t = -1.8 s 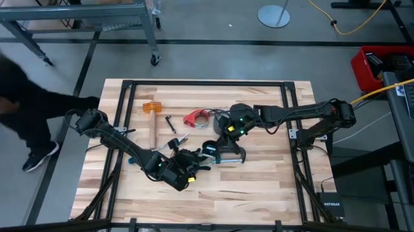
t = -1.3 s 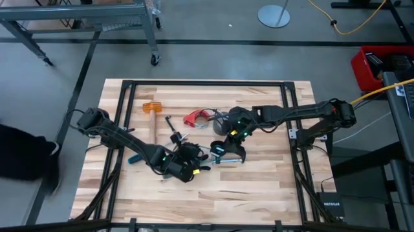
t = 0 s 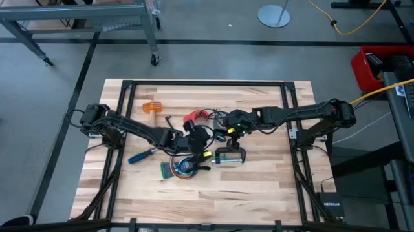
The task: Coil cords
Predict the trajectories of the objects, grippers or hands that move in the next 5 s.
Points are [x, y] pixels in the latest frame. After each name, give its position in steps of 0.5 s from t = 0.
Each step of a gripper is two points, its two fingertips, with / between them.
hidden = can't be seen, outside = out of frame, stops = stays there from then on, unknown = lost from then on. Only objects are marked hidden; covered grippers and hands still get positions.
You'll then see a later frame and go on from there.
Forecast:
green cord: [219, 139] [218, 140] [219, 141] [225, 139] [227, 137] [227, 139] [224, 139] [218, 136] [215, 132] [213, 130] [219, 132]
robot's left gripper: [210, 137]/[211, 137] [203, 141]/[203, 142] [199, 144]/[199, 145] [200, 137]/[202, 142] [182, 132]/[184, 136] [159, 139]/[160, 141] [177, 147]/[177, 148] [200, 151]/[201, 155] [211, 147]/[211, 153] [211, 145]/[212, 151] [211, 146]/[211, 146]
robot's right gripper: [224, 134]/[224, 134] [224, 135]/[224, 135] [224, 135]/[224, 135] [231, 134]/[231, 134] [234, 132]/[234, 132] [232, 135]/[232, 135] [229, 132]/[229, 132] [221, 129]/[221, 129] [219, 127]/[219, 127] [215, 123]/[215, 123] [221, 126]/[221, 126]

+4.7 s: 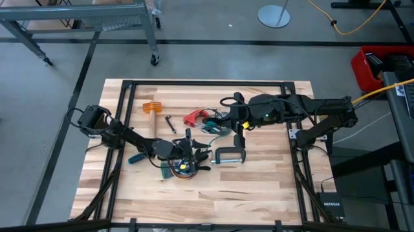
green cord: [213, 130] [224, 134] [235, 137] [235, 137] [232, 136] [219, 135] [210, 126] [204, 122] [212, 127] [222, 140] [224, 143]
robot's left gripper: [211, 146]/[212, 150] [211, 145]/[211, 145] [210, 142]/[210, 142] [208, 134]/[208, 134] [209, 135]/[209, 135] [209, 134]/[209, 134] [215, 138]/[215, 138] [216, 139]/[216, 139] [213, 143]/[213, 143] [212, 143]/[212, 143] [212, 138]/[212, 138]
robot's right gripper: [215, 123]/[215, 123] [230, 129]/[230, 129] [244, 134]/[244, 134] [246, 136]/[246, 136] [241, 134]/[241, 134] [226, 132]/[227, 132] [215, 121]/[215, 121] [208, 117]/[208, 117] [216, 118]/[216, 118] [232, 140]/[232, 140] [231, 143]/[231, 143]

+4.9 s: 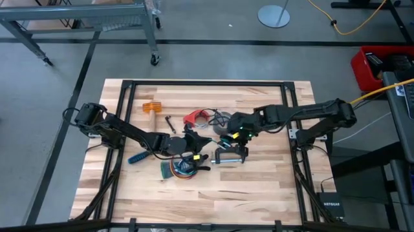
green cord: [224, 143] [223, 143] [220, 141] [215, 137] [212, 135] [210, 135] [208, 134] [205, 129] [202, 125] [202, 126] [205, 130]
robot's left gripper: [212, 138]/[212, 138] [212, 144]/[212, 144] [212, 145]/[212, 145] [215, 138]/[215, 138] [216, 137]/[216, 138] [215, 138]/[217, 141] [216, 140]/[217, 144] [216, 142]/[216, 146] [214, 145]/[214, 149] [208, 155]/[208, 159] [203, 143]/[205, 147]
robot's right gripper: [232, 144]/[232, 144] [229, 140]/[229, 140] [229, 139]/[229, 139] [222, 139]/[222, 139] [218, 134]/[218, 134] [218, 135]/[218, 134] [213, 133]/[213, 133] [211, 129]/[211, 129] [207, 125]/[207, 125] [207, 126]/[207, 126] [211, 130]/[211, 129]

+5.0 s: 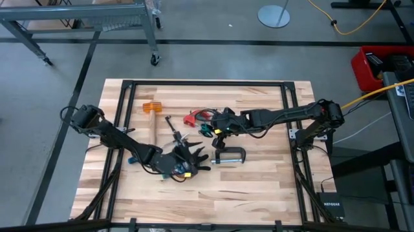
green cord: [205, 130] [206, 132] [205, 133] [205, 133] [204, 130] [199, 123] [197, 125] [202, 141] [210, 153] [212, 160] [211, 163]
robot's left gripper: [203, 143]/[205, 147] [191, 125]/[194, 128] [189, 116]/[191, 119] [192, 114]/[195, 118] [194, 119]/[195, 119] [200, 131]/[200, 132] [200, 141]/[200, 141] [195, 151]/[195, 151] [199, 155]/[199, 155] [203, 160]/[203, 160] [207, 159]/[207, 160]
robot's right gripper: [211, 130]/[211, 129] [211, 132]/[211, 132] [211, 133]/[211, 133] [210, 133]/[210, 133] [210, 130]/[210, 130] [200, 122]/[200, 122] [196, 119]/[196, 119] [209, 140]/[209, 140] [215, 153]/[215, 152] [215, 159]/[215, 159] [215, 162]/[215, 161]

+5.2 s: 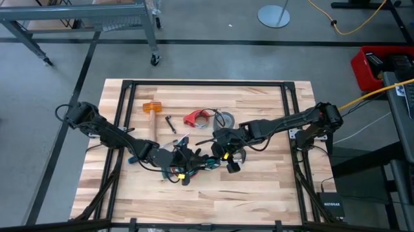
green cord: [211, 164] [210, 165] [210, 164] [197, 138] [188, 133] [185, 134] [183, 135] [183, 136] [183, 137] stops
robot's left gripper: [207, 159]/[207, 160] [207, 160]/[207, 163] [207, 160]/[207, 163] [203, 161]/[203, 164] [202, 154]/[202, 156] [203, 151]/[203, 154] [205, 153]/[206, 156] [209, 155]/[210, 157] stops
robot's right gripper: [214, 162]/[214, 162] [212, 163]/[212, 162] [213, 162]/[213, 161] [203, 135]/[203, 135] [189, 131]/[189, 131] [187, 128]/[188, 128] [185, 129]/[185, 129] stops

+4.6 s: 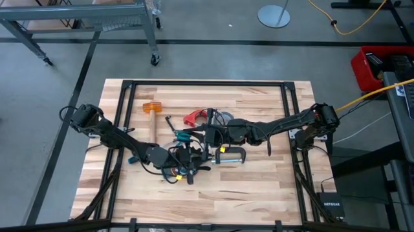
green cord: [183, 137] [187, 138] [194, 145] [205, 154] [212, 156] [212, 160] [212, 164] stops
robot's left gripper: [211, 155]/[212, 158] [212, 155]/[212, 156] [206, 157]/[206, 157] [201, 155]/[201, 155] [200, 154]/[200, 154] [203, 161]/[203, 161] stops
robot's right gripper: [184, 129]/[184, 129] [184, 130]/[184, 130] [198, 139]/[198, 139] [213, 152]/[213, 151] [217, 153]/[217, 153] [217, 161]/[217, 160] [214, 161]/[214, 161] [213, 165]/[213, 165] stops

